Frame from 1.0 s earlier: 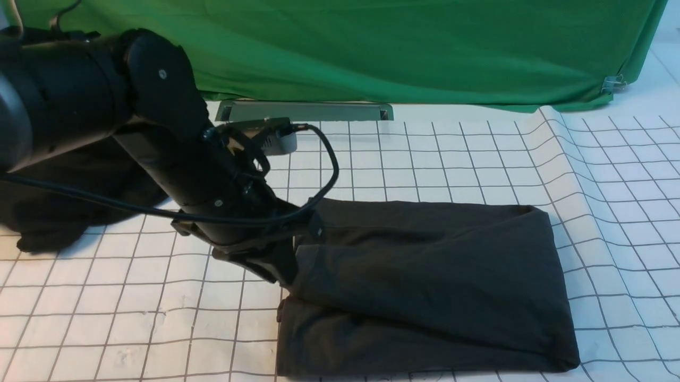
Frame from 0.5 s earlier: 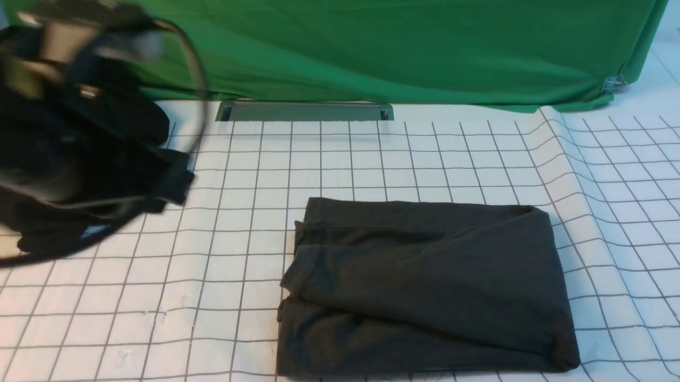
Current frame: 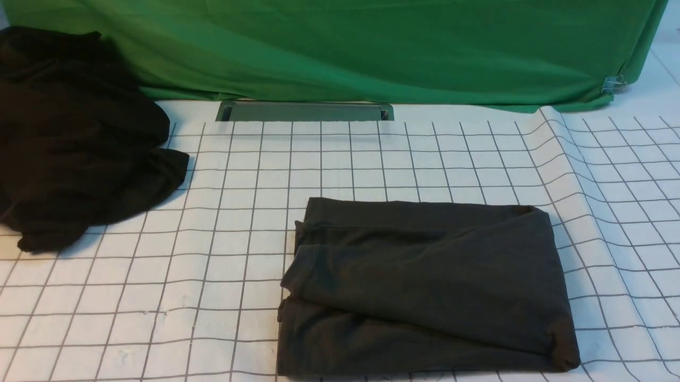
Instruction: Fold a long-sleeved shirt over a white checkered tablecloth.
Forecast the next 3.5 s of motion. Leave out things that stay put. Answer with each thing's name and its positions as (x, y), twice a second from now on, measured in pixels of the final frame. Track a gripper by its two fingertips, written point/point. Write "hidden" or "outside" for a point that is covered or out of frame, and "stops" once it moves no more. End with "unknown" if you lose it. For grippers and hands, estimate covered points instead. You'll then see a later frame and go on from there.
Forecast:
robot's left gripper: outside outside outside (1, 328)/(1, 328) outside outside outside outside

